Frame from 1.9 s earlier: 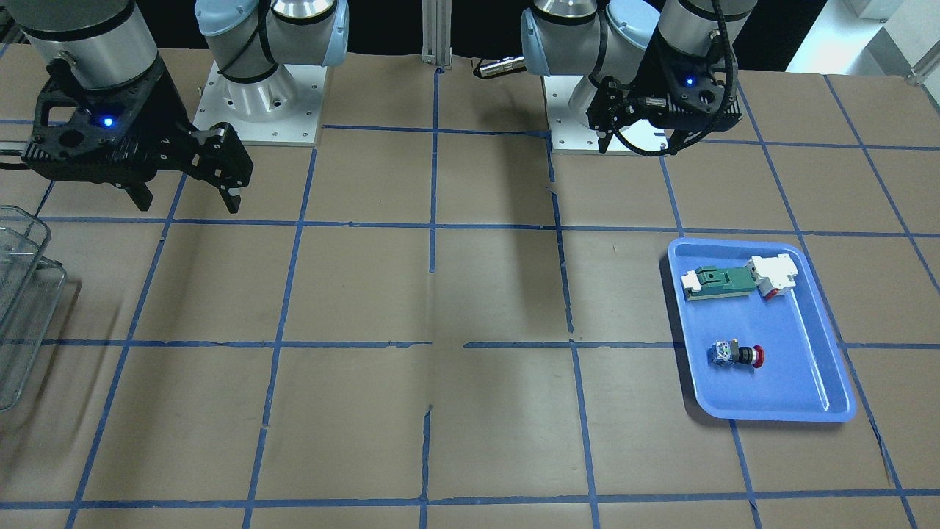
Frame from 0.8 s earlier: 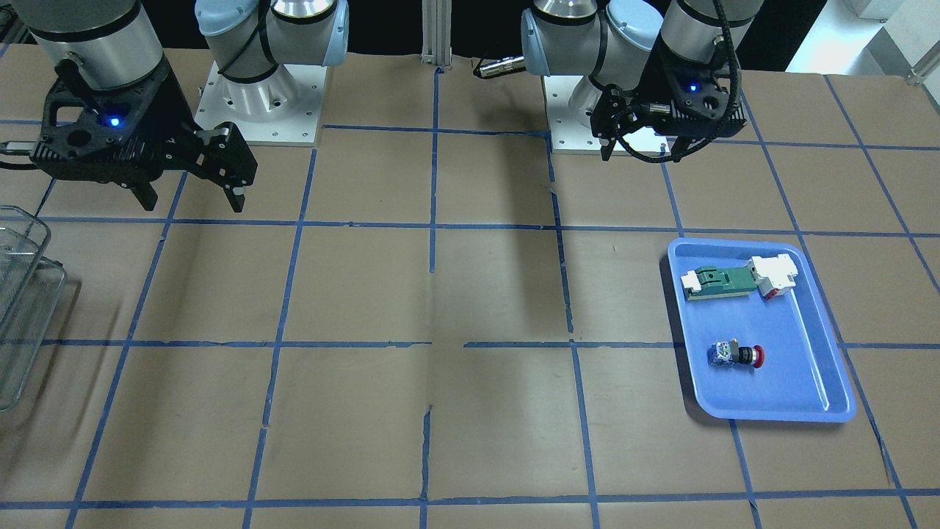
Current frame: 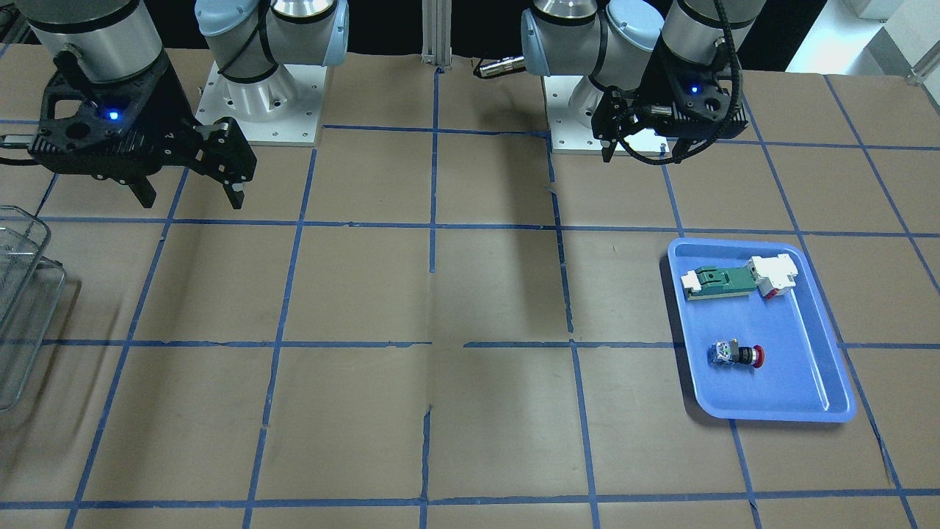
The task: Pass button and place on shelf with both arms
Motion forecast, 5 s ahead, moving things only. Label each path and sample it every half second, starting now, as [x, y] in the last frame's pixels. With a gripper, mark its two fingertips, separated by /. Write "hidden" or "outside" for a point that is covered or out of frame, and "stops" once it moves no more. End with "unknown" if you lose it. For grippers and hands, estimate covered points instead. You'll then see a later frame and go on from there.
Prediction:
robot's left gripper: [671, 160]/[607, 159] [699, 167]/[637, 171] [812, 193]/[765, 215] [856, 232]/[840, 270] [825, 291]/[831, 336] [783, 314]/[796, 361] [767, 318]/[779, 365] [756, 320]/[768, 366] [744, 321]/[754, 365] [739, 330]/[745, 356] [740, 326]/[743, 346]

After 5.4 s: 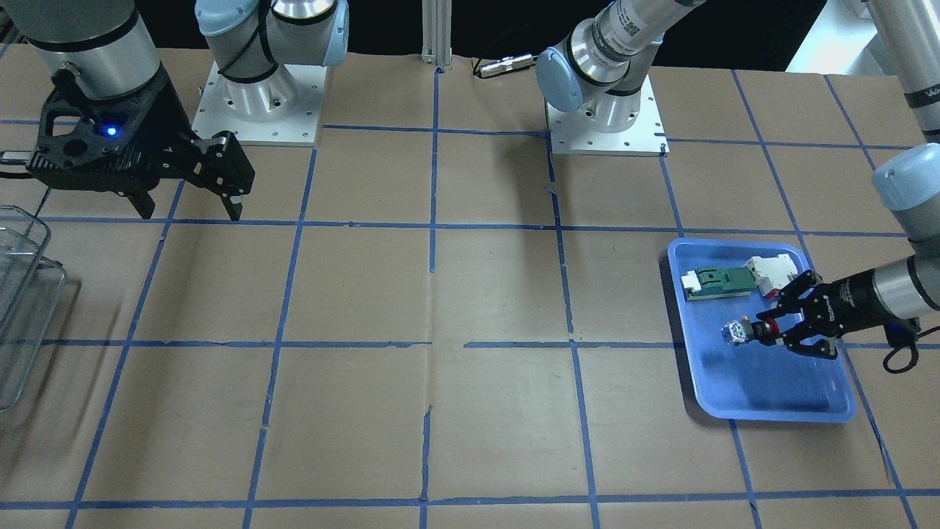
red-capped push button: [750, 331] [655, 303] [559, 275] [487, 254] [439, 239] [391, 223] [372, 211] [366, 202] [362, 198] [359, 194] [357, 191]
robot's left gripper: [756, 320]/[759, 341] [712, 307]/[712, 330] [596, 275]/[590, 299] [496, 242]/[487, 265] [437, 230]/[426, 254] [412, 218]/[401, 242] [404, 205]/[393, 228] [395, 196]/[383, 219] [390, 192]/[378, 215] stops
robot's right gripper: [232, 214]/[151, 212] [231, 217]/[149, 214] [228, 213]/[146, 210] [257, 192]/[174, 206] [295, 154]/[226, 201] [322, 153]/[280, 212] [323, 171]/[294, 231] [333, 176]/[309, 237] [340, 163]/[318, 225] [347, 159]/[327, 221] [349, 164]/[332, 221]

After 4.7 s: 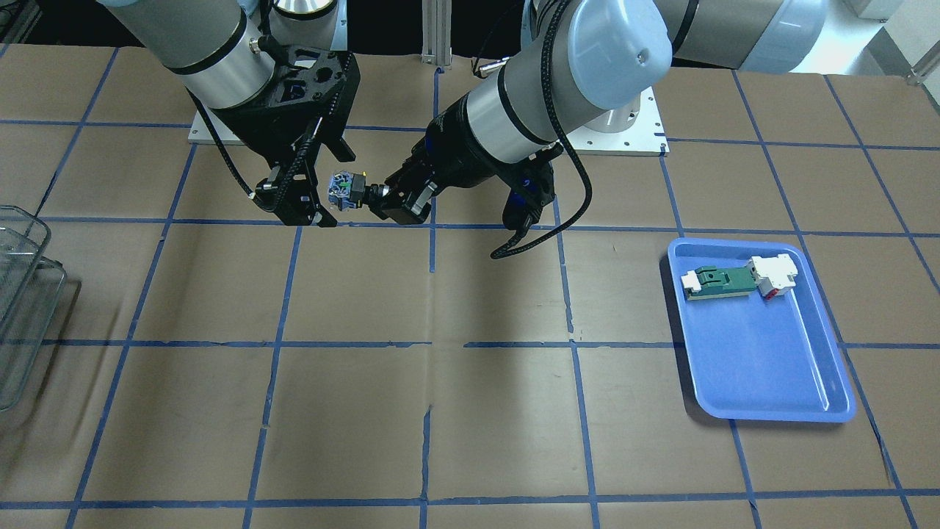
red-capped push button: [357, 193] [357, 190] [356, 187] [357, 185] [348, 185] [334, 187] [319, 189] [161, 198] [25, 206] hidden hidden
robot's left gripper: [389, 189]/[377, 211] [390, 187]/[378, 210] [390, 185]/[378, 208] [390, 183]/[379, 206] [393, 181]/[380, 205] [414, 165]/[388, 217] [550, 226]/[518, 269] [695, 223]/[645, 247] [727, 208]/[663, 216] [681, 190]/[618, 191] [690, 178]/[622, 174]
robot's right gripper: [348, 161]/[329, 222] [351, 166]/[334, 220] [358, 162]/[339, 215] [357, 177]/[348, 206] [358, 178]/[349, 206] [357, 179]/[348, 206] [316, 183]/[305, 210] [171, 184]/[156, 212] outside outside outside

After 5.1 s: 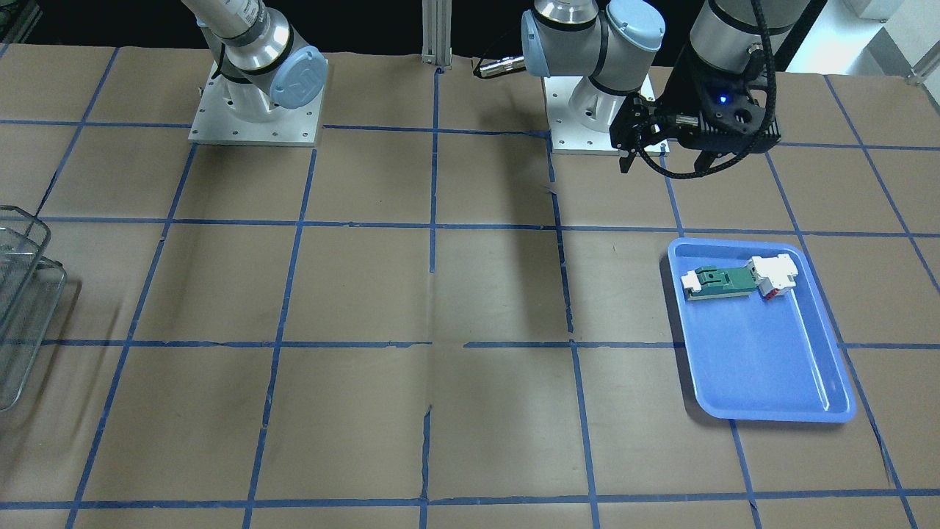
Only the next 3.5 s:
robot's right gripper: outside outside [59, 196]/outside [246, 180]/[174, 227] [250, 194]/[168, 211] [238, 199]/[156, 206] [232, 198]/[149, 204] [230, 195]/[147, 201]

